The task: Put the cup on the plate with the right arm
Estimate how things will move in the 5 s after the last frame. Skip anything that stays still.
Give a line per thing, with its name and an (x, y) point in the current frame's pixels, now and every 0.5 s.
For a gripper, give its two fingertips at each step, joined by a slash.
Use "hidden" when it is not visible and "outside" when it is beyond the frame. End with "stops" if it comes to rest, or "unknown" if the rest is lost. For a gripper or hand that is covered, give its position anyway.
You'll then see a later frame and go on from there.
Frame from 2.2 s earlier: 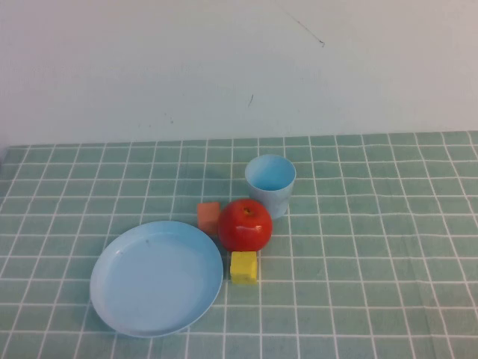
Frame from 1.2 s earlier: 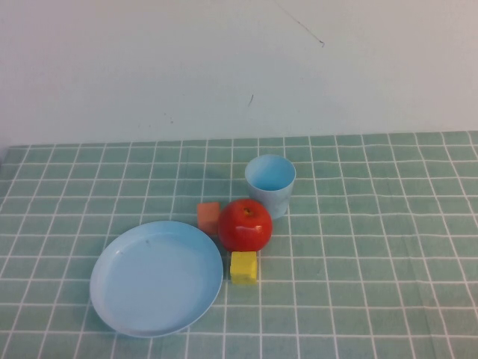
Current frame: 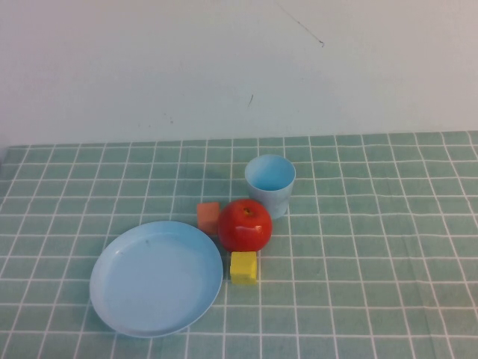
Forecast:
light blue cup: (270, 186) (270, 186) (270, 186) (270, 186) (270, 186) (270, 186) (270, 186) (270, 186) (270, 186) (271, 187) (280, 188)
robot's right gripper: outside outside outside outside (425, 114)/(425, 114) (293, 125)/(306, 111) (279, 154)/(295, 136) (360, 143)/(370, 127) (336, 162)/(344, 153) (262, 140)/(273, 118) (281, 176)/(291, 155)

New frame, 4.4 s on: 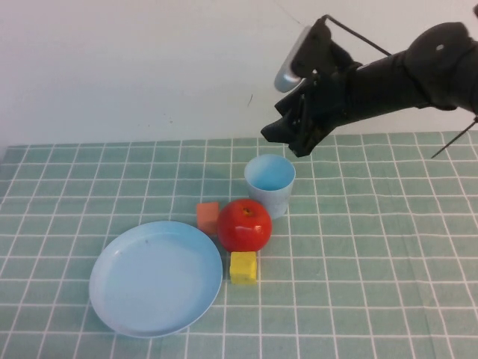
light blue cup: (270, 186) (279, 188) (268, 196) (230, 214) (191, 232) (175, 254) (158, 269) (148, 273) stops
robot's right gripper: (269, 133)/(281, 112) (279, 171)/(289, 150) (286, 191)/(287, 188) (264, 143)/(265, 142) (187, 214)/(188, 211) (176, 253)/(177, 251) (166, 268)/(175, 253) (120, 205)/(131, 187) (113, 30)/(125, 12) outside outside

